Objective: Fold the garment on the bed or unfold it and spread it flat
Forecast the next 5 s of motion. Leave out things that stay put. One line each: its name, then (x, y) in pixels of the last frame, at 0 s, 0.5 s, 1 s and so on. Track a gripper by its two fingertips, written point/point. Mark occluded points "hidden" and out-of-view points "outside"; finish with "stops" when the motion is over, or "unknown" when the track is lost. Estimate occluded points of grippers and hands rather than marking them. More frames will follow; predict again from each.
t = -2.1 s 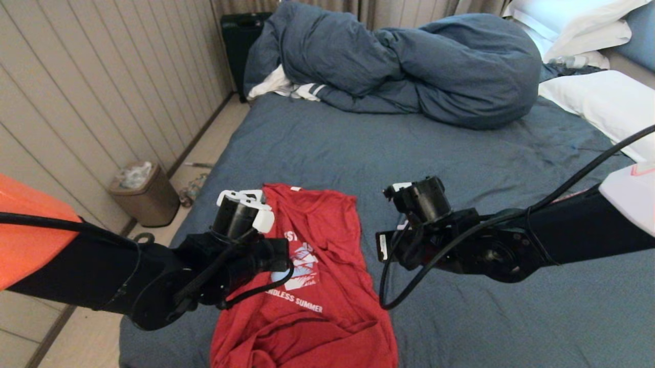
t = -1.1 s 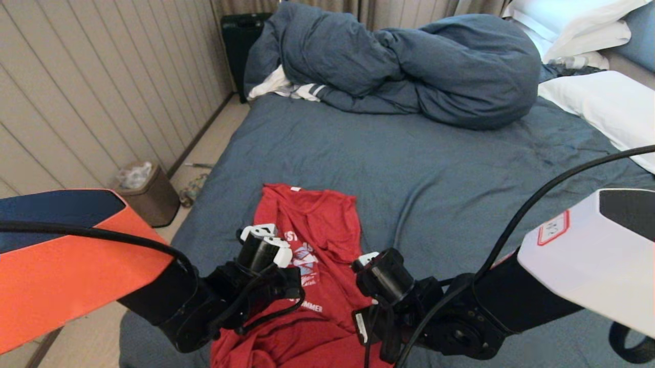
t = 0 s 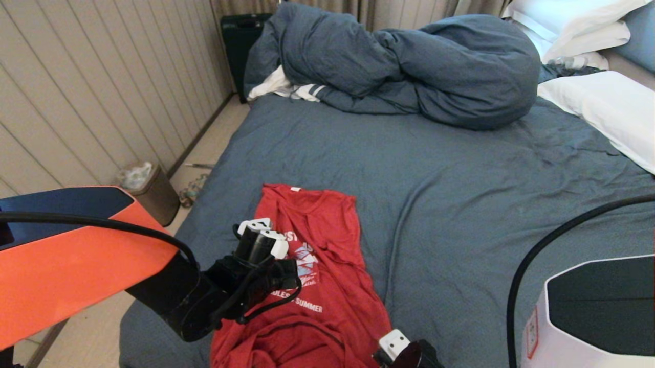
robot's left gripper: (283, 265)/(284, 265) (283, 263)/(284, 263) (316, 286)/(317, 286) (310, 301)/(311, 301) (307, 348)/(308, 348) outside outside (307, 241)/(308, 241) (270, 205)/(271, 205) (273, 211)/(274, 211) (263, 212)/(267, 212)
robot's right gripper: outside (382, 354)/(383, 353) (361, 279)/(362, 279) (347, 248)/(348, 248) (345, 242)/(347, 242) (348, 237)/(350, 237) (350, 236)/(351, 236) (349, 234)/(350, 234) (357, 195)/(359, 195) (364, 184)/(365, 184) (363, 184)/(365, 184)

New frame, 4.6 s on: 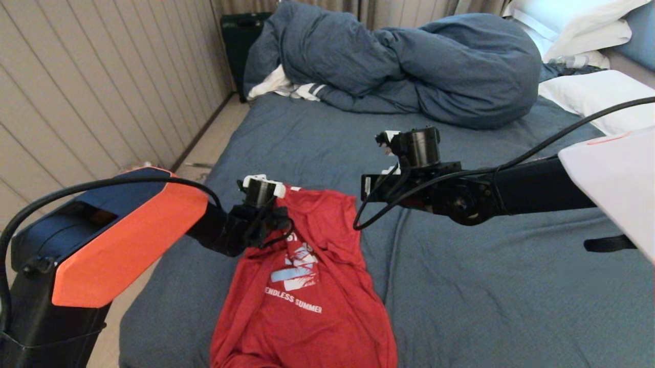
robot's left gripper: (269, 214)/(270, 214) (259, 209)/(268, 207) (251, 211)/(279, 209) (250, 221)/(284, 219) (257, 223)/(274, 221) (255, 215)/(257, 215) (236, 208)/(237, 207) (233, 214)/(235, 214) stops
robot's right gripper: (364, 184)/(366, 184) (363, 183)/(365, 183) (363, 181)/(365, 181) (360, 187)/(361, 187) (360, 189)/(361, 189) (359, 191)/(360, 191) (358, 192)/(359, 192) (349, 204)/(350, 204) (309, 227)/(311, 226) (304, 244)/(305, 244) (338, 231)/(339, 231)

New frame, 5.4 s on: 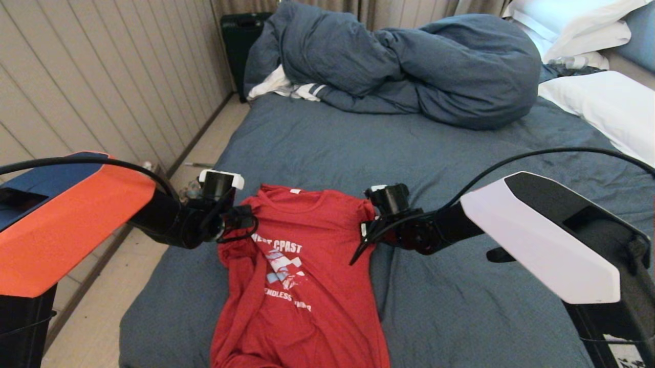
robot's left gripper: (235, 215)/(236, 215) (235, 216)/(236, 216) (235, 214)/(236, 214) (232, 210)/(233, 210) (242, 212)/(244, 212) (232, 211)/(252, 208) (239, 200)/(270, 195) (245, 202)/(276, 198) (261, 199)/(261, 199) (260, 199)/(261, 199) (250, 199)/(269, 197)
robot's right gripper: (374, 229)/(375, 229) (419, 230)/(420, 230) (429, 226)/(430, 226) (406, 190)/(407, 190) (338, 195)/(339, 195) (325, 206)/(327, 205) stops

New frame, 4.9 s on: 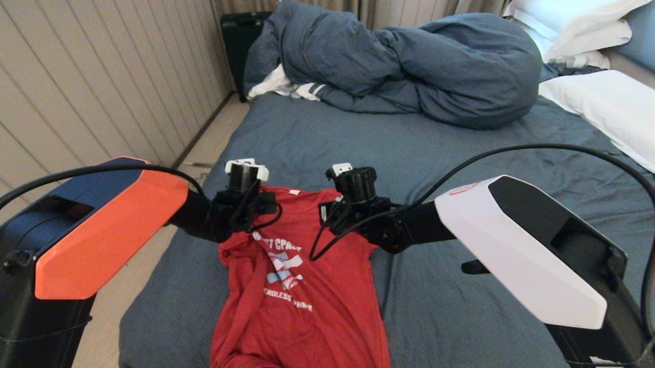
robot's left gripper: (251, 199)/(268, 197) (246, 202)/(275, 199) (243, 203)/(277, 199) (252, 202)/(267, 201) (257, 199)/(258, 199) (226, 182)/(227, 182) (198, 168)/(198, 168) (234, 188)/(235, 188) (249, 202)/(249, 202) (233, 208)/(234, 208) (196, 194)/(196, 194)

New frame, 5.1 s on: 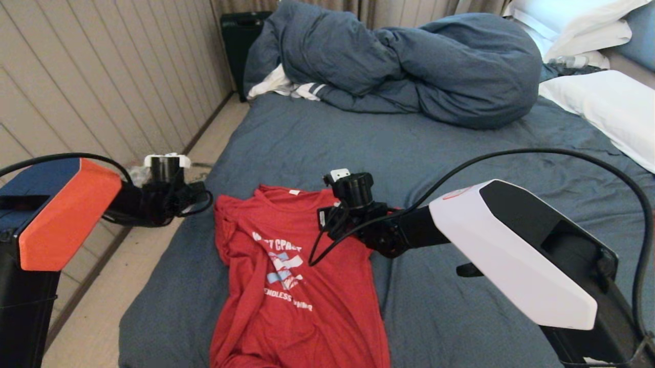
robot's left gripper: (190, 192)/(191, 192) (201, 186)/(201, 185) (231, 205)/(232, 205) (224, 213)/(225, 213) (184, 197)/(184, 196) (226, 217)/(226, 217) (251, 236)/(252, 236) (227, 227)/(228, 226) (197, 208)/(198, 208) (194, 202)/(195, 202) (218, 206)/(218, 206)
robot's right gripper: (325, 209)/(326, 209) (343, 201)/(344, 201) (383, 200)/(384, 200) (393, 204)/(395, 204) (391, 206)/(392, 205) (390, 205)/(392, 205) (390, 205)/(391, 205) (387, 202)/(388, 202) (385, 201)/(386, 201) (385, 198)/(386, 198) (386, 183)/(387, 183)

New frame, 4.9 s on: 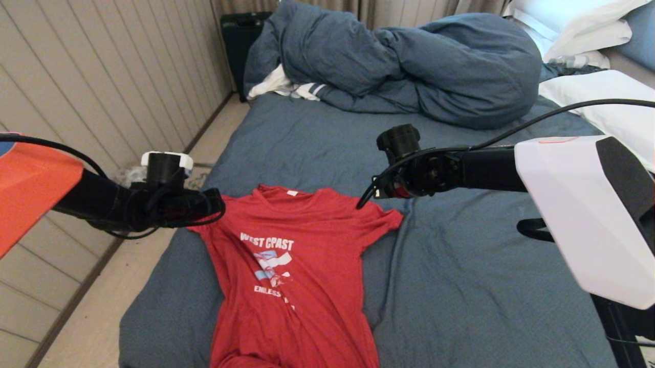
robot's left gripper: (214, 206)/(214, 205) (222, 188)/(222, 188) (230, 184)/(230, 184) (235, 182)/(235, 182) (229, 185)/(247, 181) (233, 196)/(259, 190) (249, 197)/(250, 197) (252, 185)/(252, 185) (254, 173)/(255, 173) (253, 164)/(253, 164) (254, 163)/(254, 163)
robot's right gripper: (387, 187)/(388, 187) (363, 172)/(365, 172) (347, 184)/(348, 184) (341, 194)/(343, 194) (328, 195)/(347, 190) (326, 207)/(350, 200) (339, 204)/(340, 203) (345, 196)/(346, 195) (352, 184)/(354, 184) (361, 173)/(363, 173) (368, 162)/(370, 162)

